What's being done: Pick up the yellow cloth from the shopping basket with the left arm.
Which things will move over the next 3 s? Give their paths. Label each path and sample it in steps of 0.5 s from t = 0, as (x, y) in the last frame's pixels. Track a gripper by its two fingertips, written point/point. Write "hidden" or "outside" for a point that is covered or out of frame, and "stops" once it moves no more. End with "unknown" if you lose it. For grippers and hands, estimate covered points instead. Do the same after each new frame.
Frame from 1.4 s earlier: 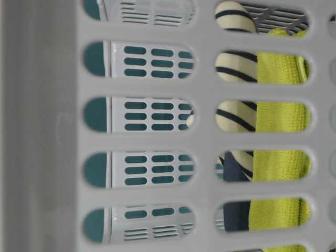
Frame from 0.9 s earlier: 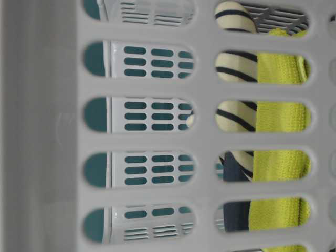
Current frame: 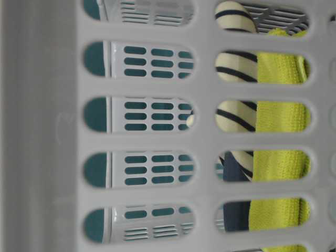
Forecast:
yellow knitted cloth: (280, 143) (280, 143) (279, 144) (277, 145) (257, 138) hidden hidden
black robot gripper: outside (202, 134)/(206, 149) (233, 137)/(236, 151) (263, 139)/(267, 153) (260, 135)/(261, 150) outside outside

